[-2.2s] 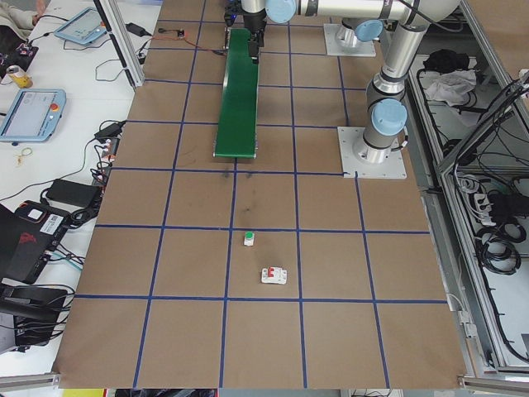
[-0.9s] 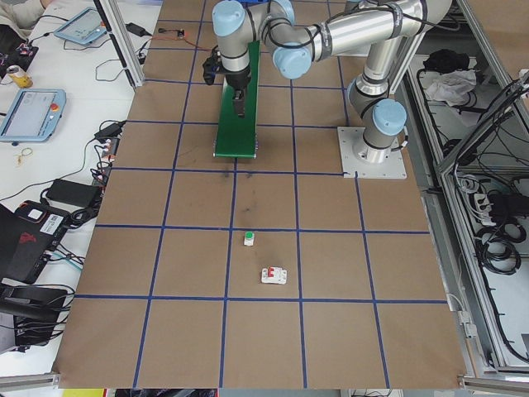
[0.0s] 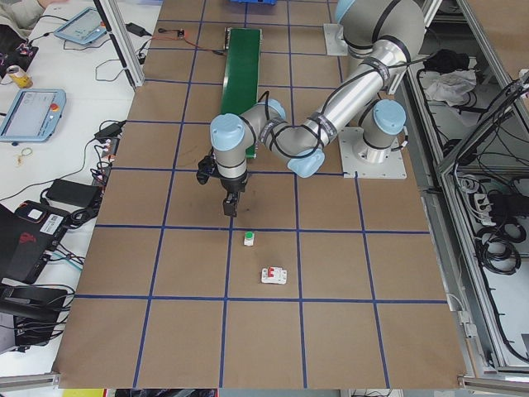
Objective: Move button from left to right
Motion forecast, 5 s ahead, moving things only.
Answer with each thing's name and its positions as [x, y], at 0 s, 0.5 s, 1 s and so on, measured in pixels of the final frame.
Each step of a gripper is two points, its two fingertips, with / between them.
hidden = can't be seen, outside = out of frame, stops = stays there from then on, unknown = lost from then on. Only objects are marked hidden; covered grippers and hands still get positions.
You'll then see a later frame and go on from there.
green push button with white base: [249, 239] [249, 239] [249, 239] [249, 239] [249, 239] [249, 239] [246, 224] [235, 187] [225, 149] [225, 139] [228, 138]
robot's left gripper: [234, 215]/[242, 192] [243, 235]/[250, 212] [241, 245]/[249, 222] [242, 249]/[249, 226] [244, 248]/[250, 230] [248, 240]/[248, 240] [247, 235]/[247, 235] [233, 184]/[233, 184] [220, 145]/[220, 145] [221, 139]/[221, 139] [226, 141]/[226, 141]

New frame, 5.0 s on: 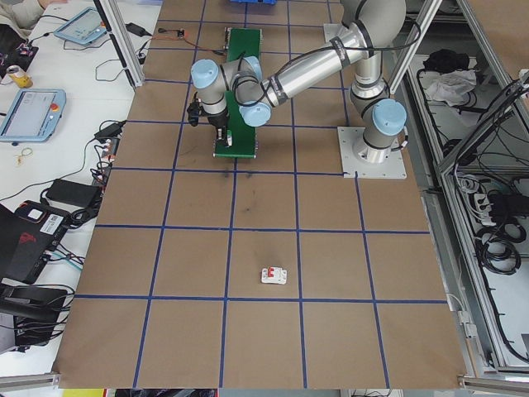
green push button with white base: [228, 138] [230, 135] [232, 131] [233, 124] [234, 115] [235, 106] [236, 98] [236, 90] [237, 82] [238, 75] [238, 68]
robot's left gripper: [226, 141]/[226, 141] [229, 150]/[229, 133] [229, 140]/[229, 123] [234, 96]/[236, 80] [240, 76]/[244, 61] [243, 75]/[246, 60] [246, 74]/[249, 58] stops
robot's right gripper: [259, 1]/outside [259, 1]/outside [259, 1]/outside [259, 2]/outside [255, 3]/outside [243, 9]/outside [239, 24]/[241, 13] [236, 32]/[239, 24] [237, 37]/[240, 32] [234, 38]/[236, 34] [233, 40]/[236, 36]

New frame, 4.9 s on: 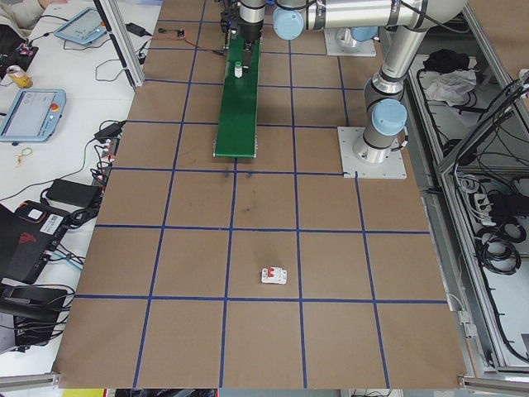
green push button with white base: [238, 69] [239, 62] [239, 55] [240, 50] hidden hidden hidden hidden hidden hidden hidden
robot's right gripper: [233, 39]/[236, 35] [233, 43]/[237, 39] [232, 49]/[236, 42] [234, 52]/[237, 46] [240, 48]/[240, 48] [234, 29]/[234, 28] outside outside outside outside outside

